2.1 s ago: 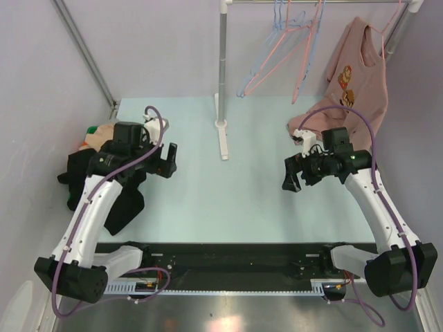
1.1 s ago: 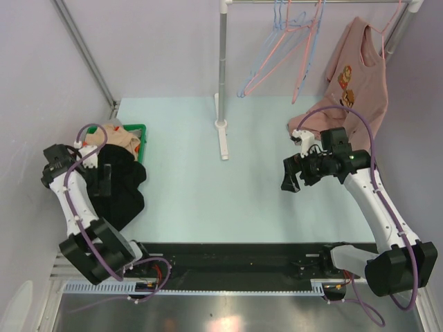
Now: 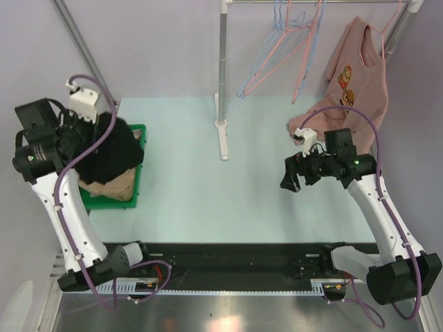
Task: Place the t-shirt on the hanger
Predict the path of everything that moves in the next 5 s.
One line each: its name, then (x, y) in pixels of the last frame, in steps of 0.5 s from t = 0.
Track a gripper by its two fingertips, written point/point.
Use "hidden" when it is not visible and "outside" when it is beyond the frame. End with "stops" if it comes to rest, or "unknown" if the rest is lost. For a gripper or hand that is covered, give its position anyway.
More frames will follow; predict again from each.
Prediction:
black floral t-shirt: (107, 150) (160, 145) (220, 192) (229, 199) (229, 198) (236, 194) (236, 192) (234, 190) stops
robot's left gripper: (99, 134)/(99, 134) (167, 107)/(167, 107) (209, 159)/(218, 172) (195, 203)/(194, 228) (203, 208)/(198, 226) (198, 204)/(198, 204) (203, 168)/(204, 170) (180, 167)/(190, 177) (176, 179)/(186, 191) (181, 179)/(189, 196) (211, 173)/(213, 194)
robot's right gripper: (281, 185)/(298, 174) (288, 172)/(305, 159) (292, 184)/(306, 165) (269, 208)/(272, 188) (255, 212)/(259, 204) (280, 189)/(280, 189) (276, 183)/(286, 175) (260, 197)/(265, 181) (245, 207)/(246, 198) (261, 175)/(261, 175) (273, 166)/(273, 166)

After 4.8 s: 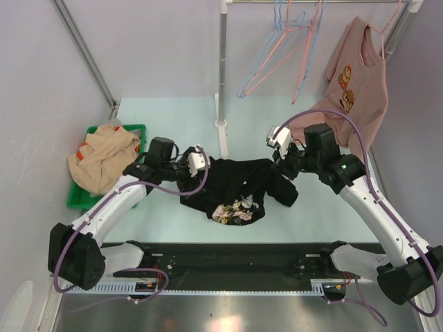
black floral t-shirt: (235, 188) (237, 186) (239, 184) (246, 162) (250, 137) (256, 164) (252, 192) (246, 203) stops
robot's left gripper: (199, 169)/(205, 190) (217, 186)/(215, 208) (217, 191)/(217, 191) (199, 102)/(199, 102) (174, 42)/(174, 42) (185, 147)/(185, 147) (198, 183)/(198, 183) (195, 204)/(195, 204) (196, 213)/(197, 214) (196, 197)/(196, 198) (187, 183)/(195, 203)
robot's right gripper: (271, 167)/(271, 167) (272, 164)/(272, 164) (277, 159)/(277, 159) (316, 93)/(316, 93) (352, 27)/(352, 27) (332, 118)/(332, 118) (299, 166)/(299, 166) (298, 187)/(298, 187) (286, 203)/(286, 203) (285, 184)/(286, 183) (287, 187)/(295, 174)

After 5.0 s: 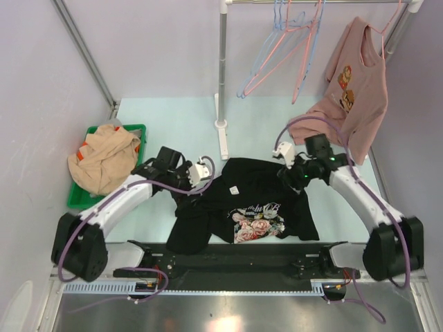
light blue hanger: (311, 50) (311, 50) (311, 50) (311, 50) (311, 50) (314, 51) (323, 49) (332, 67) (324, 131) (288, 183) (264, 203)
robot's left gripper: (187, 185)/(195, 205) (190, 155)/(202, 178) (191, 155)/(203, 177) (191, 156)/(204, 177) (191, 155)/(204, 176) (191, 154)/(204, 176) (191, 154)/(204, 176) (191, 154)/(204, 176) (195, 165)/(205, 188) (198, 170)/(205, 198) (227, 176)/(227, 203)
robot's right gripper: (286, 188)/(293, 176) (316, 121)/(330, 116) (326, 67)/(335, 69) (315, 45)/(323, 46) (311, 50)/(317, 51) (312, 50)/(312, 50) (321, 45)/(321, 45) (333, 58)/(333, 58) (326, 129)/(326, 129) (288, 183)/(288, 183) (266, 206)/(266, 206)

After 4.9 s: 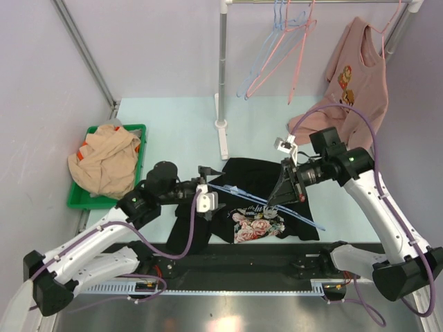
light blue hanger: (264, 203) (262, 201) (259, 199) (271, 188) (283, 181) (281, 181) (276, 181) (260, 185) (242, 186) (235, 185) (234, 186)
robot's left gripper: (225, 175)/(226, 203) (226, 199)/(226, 199) (230, 205)/(230, 205) (219, 185)/(221, 198) (211, 185)/(213, 196) (213, 187)/(213, 188) (214, 187)/(214, 187) (217, 188)/(217, 188) (220, 185)/(220, 185) (202, 174)/(203, 186) (208, 188)/(208, 192)
robot's right gripper: (267, 203)/(267, 203) (261, 203)/(261, 184) (246, 195)/(245, 179) (254, 182)/(254, 182) (271, 172)/(271, 172) (267, 173)/(267, 173) (263, 173)/(263, 173) (248, 178)/(248, 178) (230, 181)/(230, 181) (222, 178)/(222, 178) (220, 179)/(220, 179)

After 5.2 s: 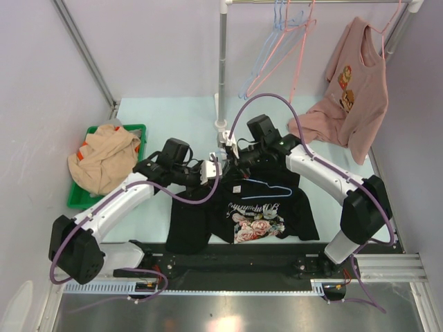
light blue hanger: (235, 187) (233, 202) (234, 204) (230, 197) (217, 180) (218, 180) (234, 180) (238, 180) (238, 181) (241, 180) (256, 169)
robot's left gripper: (213, 189)/(213, 189) (213, 195)/(213, 195) (216, 198)/(216, 198) (212, 198)/(212, 198) (197, 186)/(197, 186) (194, 187)/(194, 187) (219, 181)/(219, 181) (220, 180)/(220, 180) (221, 182)/(221, 182) (219, 181)/(220, 181) (204, 174)/(207, 184)
robot's right gripper: (219, 180)/(219, 180) (244, 167)/(249, 154) (241, 189)/(249, 179) (252, 191)/(254, 189) (272, 179)/(272, 179) (281, 173)/(281, 173) (269, 174)/(269, 174) (259, 169)/(263, 159) (241, 174)/(242, 164) (238, 173)/(238, 173) (256, 164)/(256, 164)

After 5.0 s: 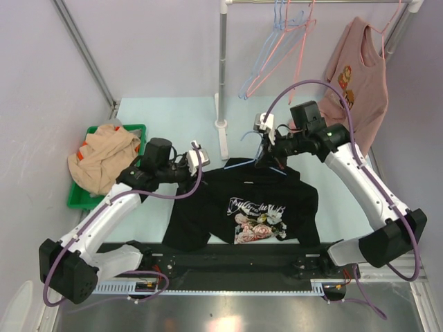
black floral t-shirt: (244, 205) (252, 203) (260, 197) (259, 167) (258, 149) (257, 176) (255, 194) (249, 194) (251, 195) (268, 195) (302, 182)
light blue hanger: (256, 169) (259, 168) (263, 162) (272, 128) (279, 107) (269, 143) (259, 169) (247, 180) (250, 177) (275, 163) (329, 137)
robot's left gripper: (204, 174)/(207, 184) (221, 157)/(226, 180) (234, 145)/(239, 173) (149, 89)/(180, 116) (159, 107)/(183, 137) (221, 145)/(226, 175) (244, 174)/(244, 174) (228, 181)/(228, 181) (230, 181)/(230, 181) (227, 149)/(232, 177) (221, 145)/(229, 171)
robot's right gripper: (256, 164)/(256, 164) (263, 170)/(263, 170) (265, 149)/(265, 149) (294, 90)/(294, 90) (298, 93)/(298, 93) (270, 144)/(270, 144) (267, 169)/(267, 169) (278, 201)/(285, 173) (283, 196)/(283, 194) (304, 195)/(304, 195) (343, 184)/(343, 184)

